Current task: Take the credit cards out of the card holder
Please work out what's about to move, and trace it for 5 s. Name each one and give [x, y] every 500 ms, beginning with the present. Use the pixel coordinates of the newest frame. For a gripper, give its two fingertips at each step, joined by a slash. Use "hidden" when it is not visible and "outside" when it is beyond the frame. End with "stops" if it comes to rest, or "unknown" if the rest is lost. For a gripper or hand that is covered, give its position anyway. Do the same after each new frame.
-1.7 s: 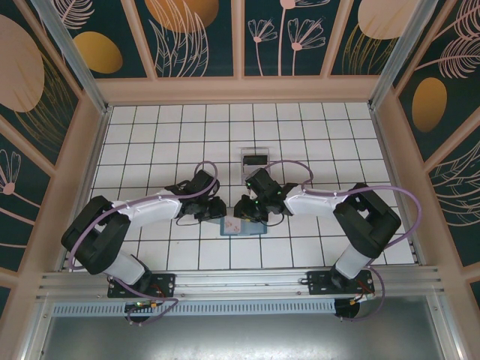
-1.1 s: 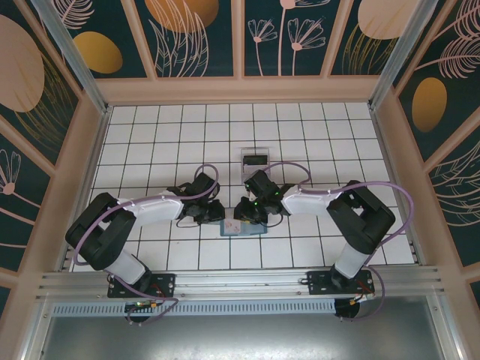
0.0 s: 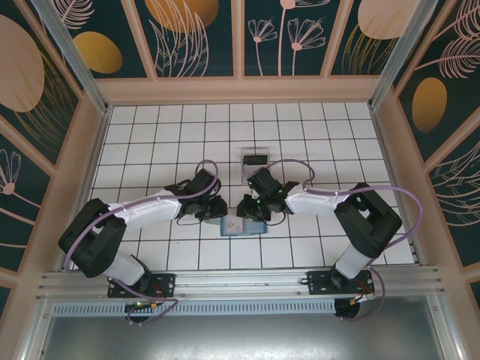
pale pink credit card: [235, 220] [235, 220] [235, 220] [234, 220] [234, 220] [237, 220] [243, 219] [249, 213] [254, 200] [261, 188] hidden
robot's right gripper: [239, 215]/[244, 216] [240, 217]/[244, 219] [239, 219]/[243, 220] [240, 219]/[242, 220] [241, 219]/[241, 219] [244, 219]/[244, 219] [250, 218]/[250, 218] [255, 213]/[255, 213] [258, 198]/[258, 198] [266, 183]/[266, 183] [272, 180]/[272, 180]

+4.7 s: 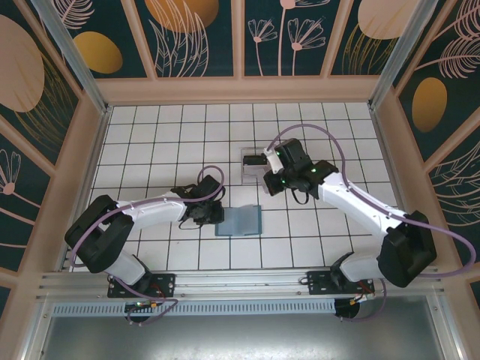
pale pink credit card: [265, 182] hidden hidden [257, 170] stops
robot's left gripper: [216, 217]/[220, 217] [216, 217]/[220, 217] [216, 218]/[220, 217] [216, 218]/[220, 217] [216, 218]/[220, 217] [215, 214]/[220, 214] [200, 199]/[211, 197] [162, 180]/[189, 176] [120, 172]/[145, 160] [115, 172]/[140, 161] [121, 166]/[147, 158]
robot's right gripper: [268, 180]/[268, 180] [271, 173]/[271, 173] [263, 165]/[263, 165] [257, 165]/[257, 165] [257, 174]/[256, 169] [256, 158]/[257, 149] [263, 169]/[267, 160] [289, 176]/[313, 164] [312, 167]/[338, 167] [323, 163]/[348, 166] [323, 161]/[348, 164]

